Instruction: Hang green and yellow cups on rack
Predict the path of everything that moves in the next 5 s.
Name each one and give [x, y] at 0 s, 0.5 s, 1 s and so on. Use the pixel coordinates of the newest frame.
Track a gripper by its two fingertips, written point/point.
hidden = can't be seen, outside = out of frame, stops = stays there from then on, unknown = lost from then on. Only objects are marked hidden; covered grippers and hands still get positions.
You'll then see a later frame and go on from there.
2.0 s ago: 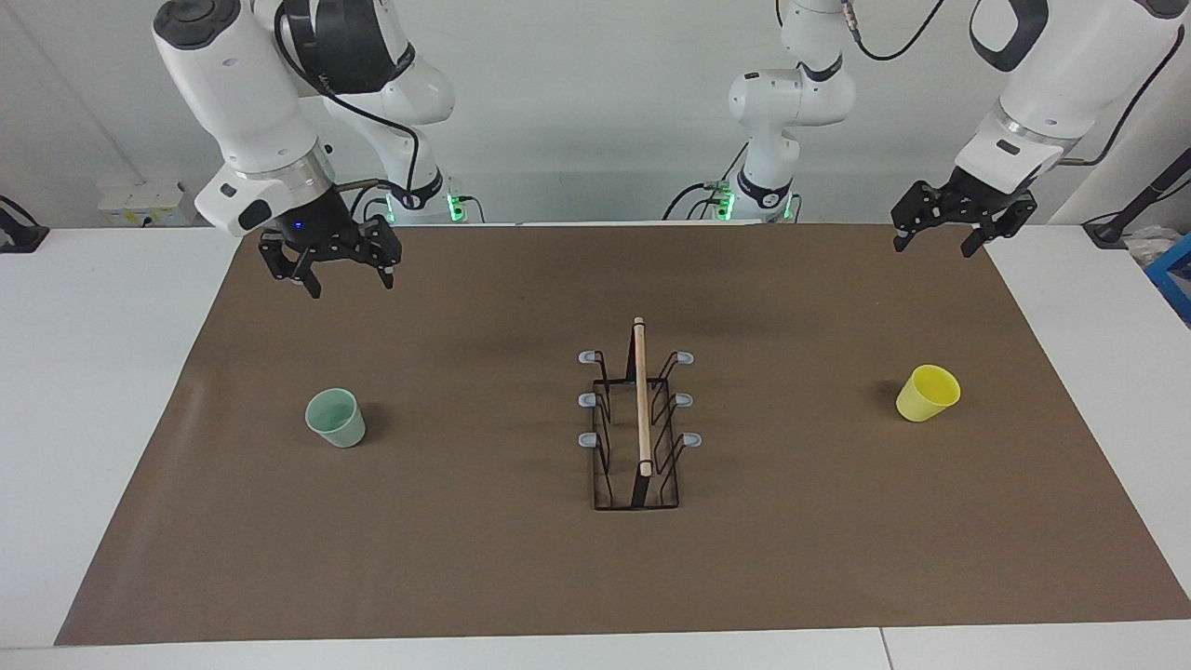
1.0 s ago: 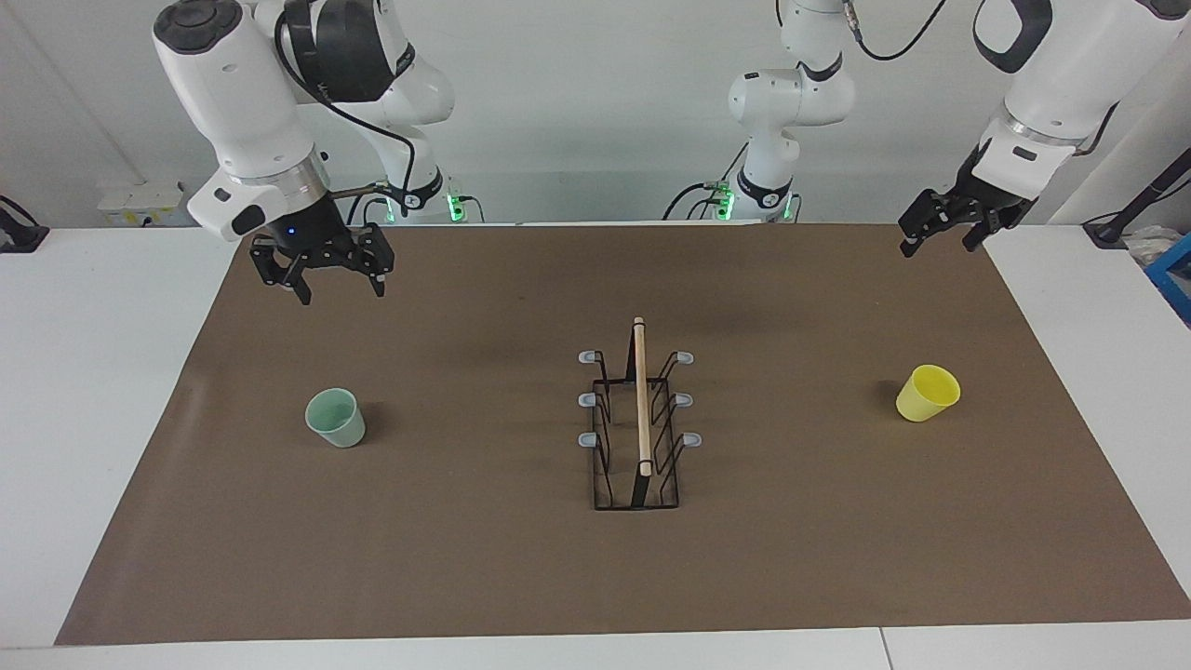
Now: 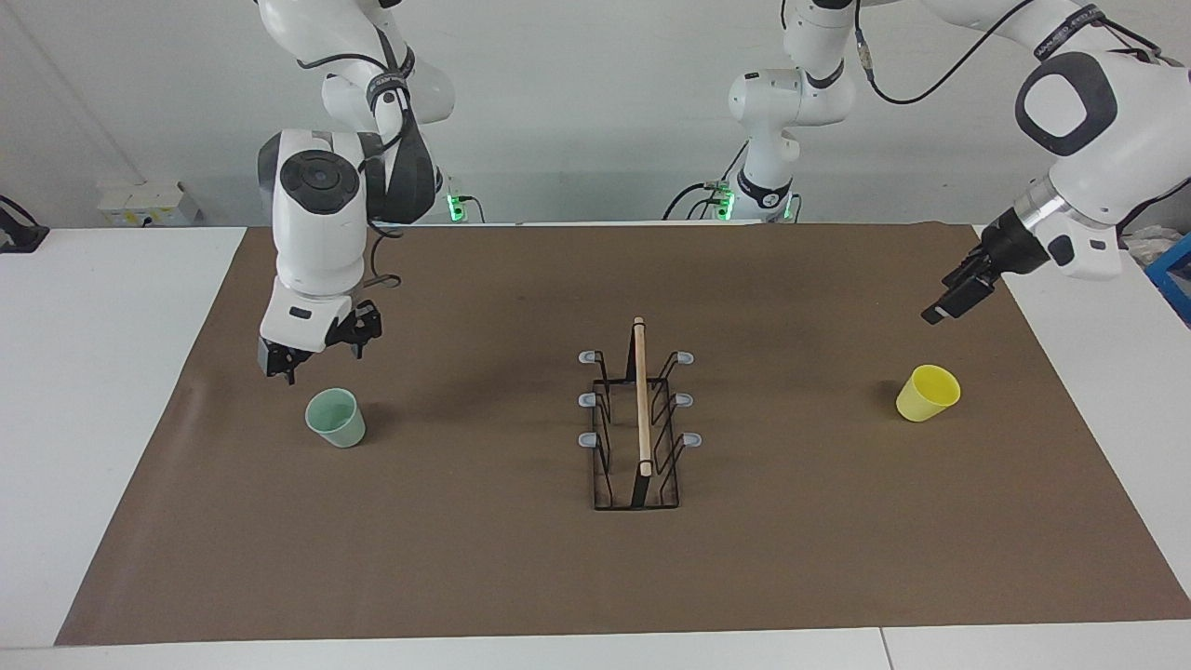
yellow cup: [927, 393] [927, 393] [927, 393] [927, 393] [927, 393] [927, 393] [926, 397] [935, 400] [967, 397] [941, 380] [875, 372]
robot's left gripper: [932, 318]/[950, 286] [977, 382]/[961, 334] [1023, 429]/[990, 380] [1020, 431]/[982, 386] [981, 413]/[944, 373] [949, 426]/[909, 389] [935, 430]/[895, 393] [932, 431]/[903, 406] [972, 432]/[937, 407] [958, 412]/[933, 385] [878, 393]/[882, 366]
robot's right gripper: [291, 377]/[353, 355] [294, 371]/[343, 341] [300, 394]/[325, 352] [353, 423]/[367, 380] [367, 435]/[382, 393] [376, 441]/[379, 399] [363, 442]/[360, 400] [347, 443]/[343, 400] [328, 450]/[321, 407] [322, 447]/[318, 418] [327, 441]/[331, 411]

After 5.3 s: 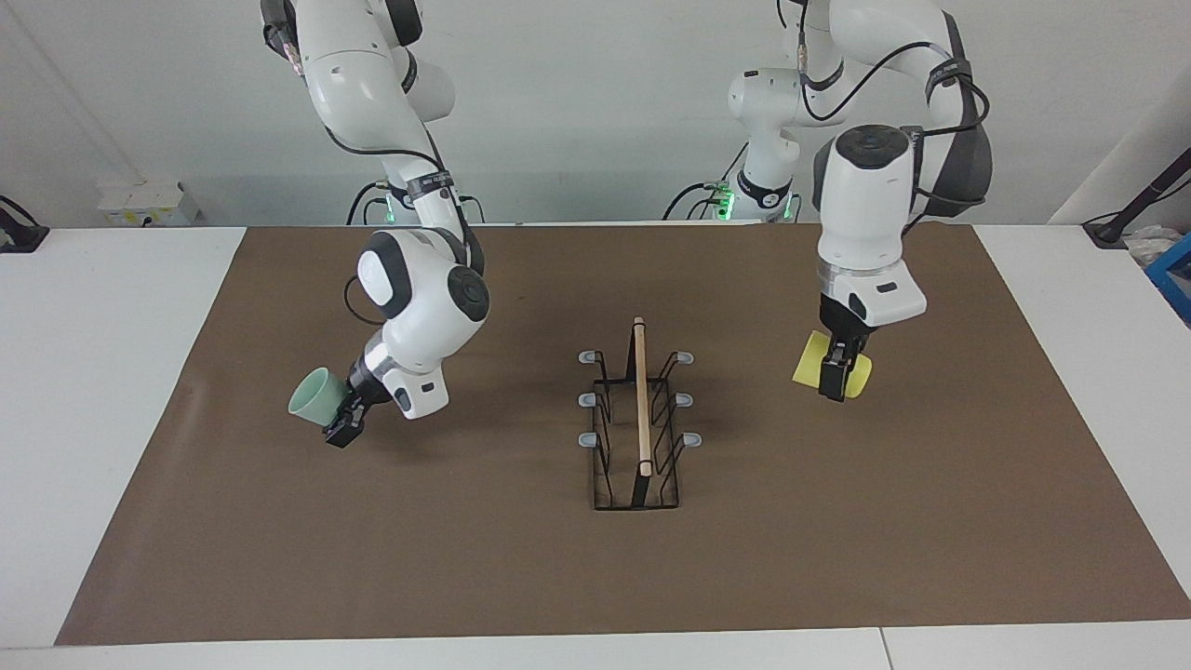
green cup: [320, 398] [375, 402] [448, 401] [488, 366] [501, 335] [509, 317] [593, 301] [597, 319] stops
yellow cup: [832, 367] [779, 364] [729, 350] [704, 344] [689, 356] [678, 372] stops
robot's left gripper: [839, 400]/[851, 373] [792, 398]/[811, 375] [728, 376]/[753, 360] [709, 373]/[736, 358] [686, 372]/[717, 358] [683, 372]/[723, 356] [727, 388]/[767, 368] [785, 402]/[834, 379] [845, 403]/[901, 387] [912, 352]/[975, 348] [922, 280]/[986, 283]
robot's right gripper: [326, 436]/[337, 405] [370, 433]/[391, 404] [448, 441]/[472, 411] [501, 388]/[525, 353] [506, 375]/[525, 337] [523, 345]/[542, 307] [604, 330]/[625, 295] [607, 347]/[628, 314] [613, 348]/[634, 317] stops

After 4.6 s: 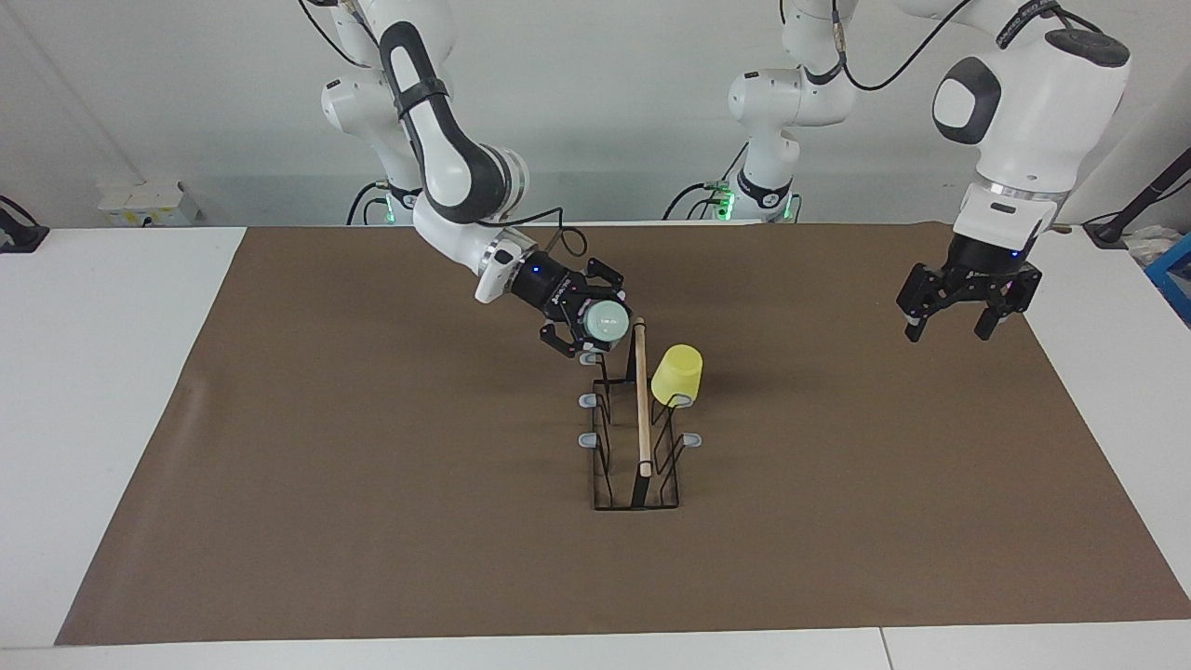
green cup: [605, 324] [601, 326] [594, 340] [606, 339] [607, 348] [607, 355] [604, 365] [599, 368] stops
robot's left gripper: [917, 334]/[981, 332] [918, 276]/[982, 279] [915, 250]/[980, 255] stops
robot's right gripper: [615, 350]/[635, 319] [613, 353]/[634, 321] [603, 368]/[624, 337] [616, 366]/[636, 335] [616, 375]/[636, 345] [616, 388]/[635, 358] [607, 394]/[634, 353] [595, 398]/[627, 355] [594, 395]/[629, 353] [591, 385]/[628, 346] [584, 387]/[621, 349]

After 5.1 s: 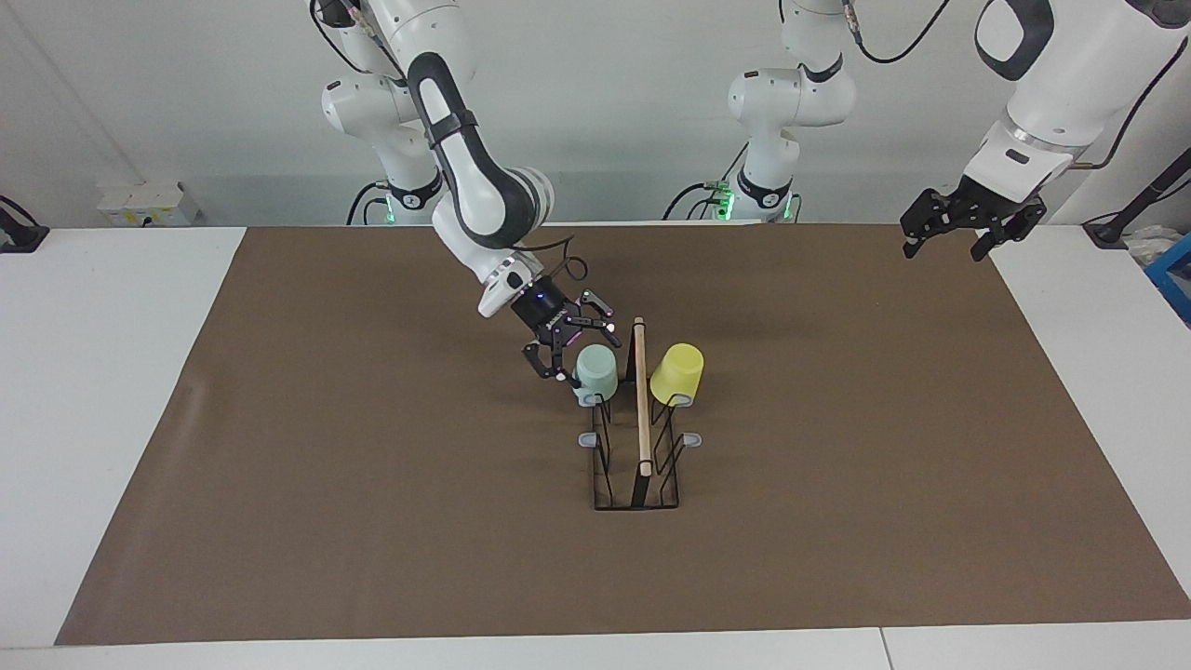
robot's right gripper: [580, 386]/[617, 348] [570, 381]/[608, 345] [558, 374]/[597, 340] [528, 359]/[570, 331] [470, 388]/[506, 361] [400, 392]/[425, 355] [347, 356]/[373, 308] [333, 327]/[373, 277] [348, 312]/[401, 274] [346, 304]/[403, 278] [313, 293]/[376, 274]

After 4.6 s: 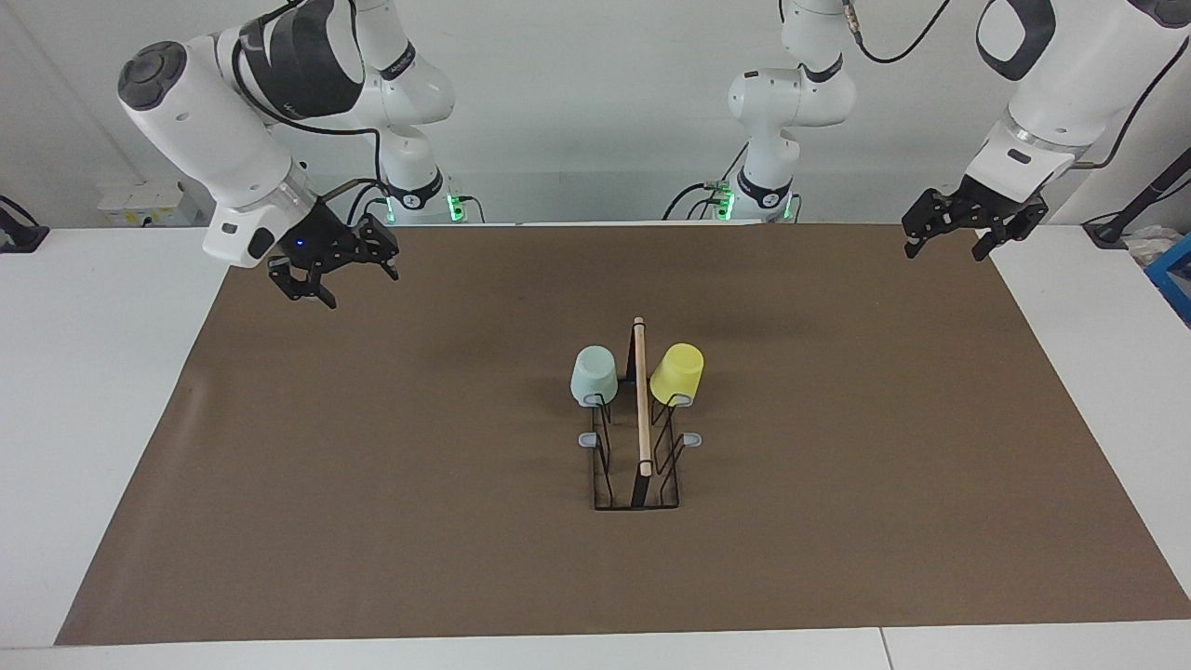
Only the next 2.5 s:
robot's right gripper: [335, 302]/[392, 277] [316, 289]/[380, 272] [305, 288]/[369, 277] [303, 291]/[367, 280] stops

